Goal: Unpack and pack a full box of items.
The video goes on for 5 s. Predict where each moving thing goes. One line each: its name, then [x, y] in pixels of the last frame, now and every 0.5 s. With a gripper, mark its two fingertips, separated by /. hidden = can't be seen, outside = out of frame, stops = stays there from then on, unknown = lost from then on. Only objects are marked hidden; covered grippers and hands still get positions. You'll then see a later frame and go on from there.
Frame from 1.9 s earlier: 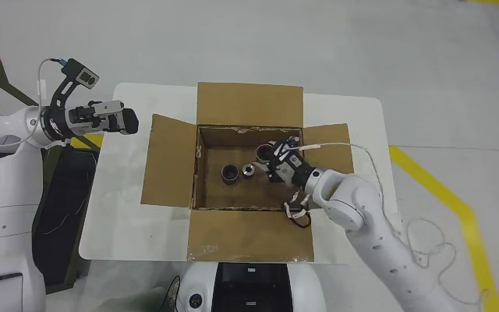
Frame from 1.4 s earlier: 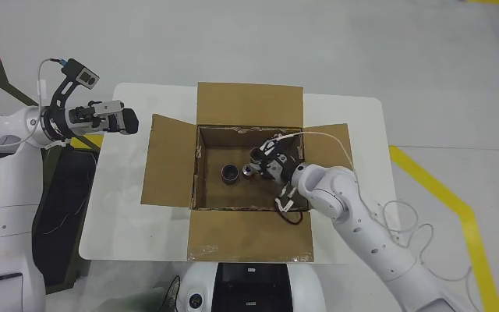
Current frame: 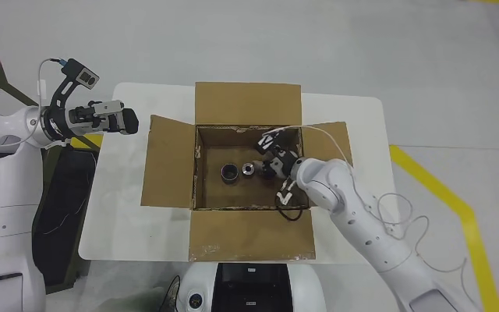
robot's left gripper: [142, 119]/[117, 104] [142, 119]/[117, 104] [142, 119]/[117, 104] [142, 119]/[117, 104] [142, 119]/[117, 104] [142, 119]/[117, 104] [142, 119]/[117, 104] [142, 123]/[119, 106] [164, 132]/[143, 121] [184, 120]/[159, 107] [216, 134]/[199, 121]
robot's right gripper: [253, 162]/[273, 144] [252, 159]/[276, 135] [256, 164]/[284, 135] [277, 171]/[303, 143] [308, 190]/[324, 164] [325, 211]/[333, 179] stops

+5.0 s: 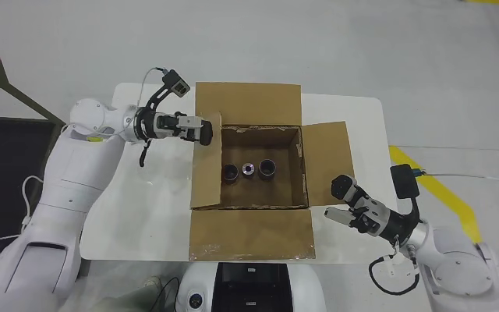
robot's left gripper: [216, 134]/[199, 121] [228, 150]/[226, 148] [225, 157]/[229, 157] [213, 124]/[207, 121] [184, 118]/[164, 109] [161, 120]/[143, 111] stops
robot's right gripper: [327, 211]/[335, 180] [327, 211]/[335, 180] [327, 211]/[335, 180] [327, 211]/[335, 180] [327, 211]/[335, 180] [340, 187]/[340, 178] [367, 168]/[362, 181] [340, 186]/[336, 197] [324, 187]/[314, 193] [284, 187]/[291, 188] [262, 197]/[281, 193]

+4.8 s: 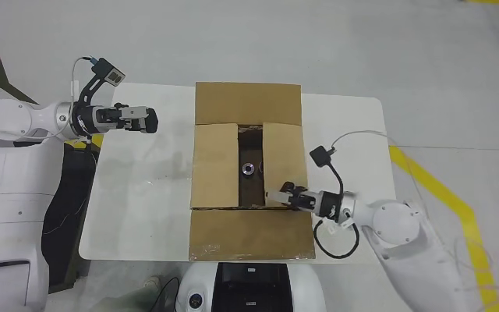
brown cardboard box: [249, 168] [249, 168] [249, 168] [249, 168] [249, 168] [249, 167] [249, 161] stops
robot's left gripper: [162, 120]/[143, 111] [162, 120]/[143, 111] [162, 120]/[143, 111] [162, 120]/[143, 111] [162, 120]/[143, 111] [162, 120]/[143, 111] [162, 120]/[143, 111] [162, 120]/[143, 111] [159, 117]/[149, 107] [159, 107]/[154, 95] [180, 101]/[180, 90]
robot's right gripper: [267, 193]/[283, 191] [260, 197]/[281, 193] [279, 188]/[292, 186] [315, 204]/[325, 207] [305, 235]/[314, 235] [298, 239]/[299, 242] [309, 213]/[295, 218] [296, 192]/[293, 197] [291, 188]/[291, 196] stops

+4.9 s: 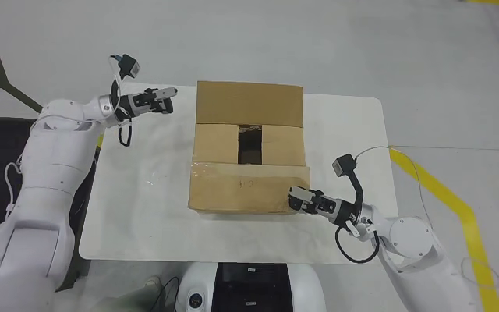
brown cardboard box: [249, 158] [249, 158] [249, 159] [249, 161] [249, 165] stops
robot's left gripper: [175, 101]/[174, 90] [198, 101]/[199, 87] [206, 87]/[196, 66] [208, 88]/[182, 64] [208, 118]/[178, 97] [207, 141]/[184, 123] [201, 145]/[180, 128] [182, 123]/[148, 107] [170, 131]/[136, 118] [171, 131]/[137, 118] [174, 132]/[146, 117]
robot's right gripper: [291, 188]/[291, 196] [291, 188]/[291, 196] [291, 188]/[291, 196] [291, 188]/[291, 196] [291, 188]/[291, 196] [292, 181]/[291, 189] [305, 149]/[302, 163] [301, 151]/[301, 166] [296, 151]/[299, 168] stops

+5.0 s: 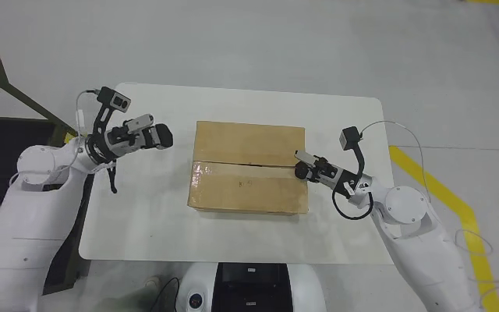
robot's left gripper: [174, 132]/[146, 117] [164, 144]/[142, 135] [164, 144]/[142, 135] [138, 157]/[134, 154] [104, 158]/[123, 167] [98, 158]/[124, 169] [95, 164]/[128, 179] [92, 162]/[132, 181] [96, 161]/[135, 183] stops

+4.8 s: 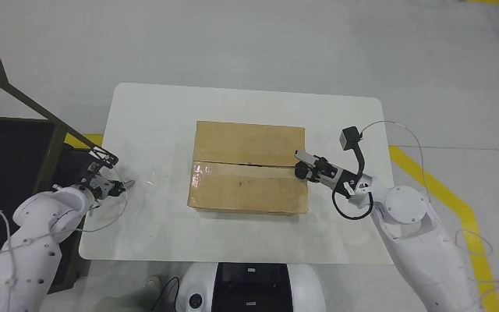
strip of clear tape: [154, 179] [154, 179] [153, 179] [153, 179] [152, 178] [153, 177] [151, 175] [149, 174] [147, 173] [143, 168] [138, 156]
robot's left gripper: [95, 162]/[135, 184] [93, 158]/[134, 179] [101, 159]/[140, 181] [99, 159]/[139, 180] [102, 158]/[140, 175] [109, 160]/[143, 174] [118, 162]/[144, 171] [128, 164]/[142, 168] [132, 163]/[141, 166] [137, 164]/[137, 164] [133, 156]/[133, 156]

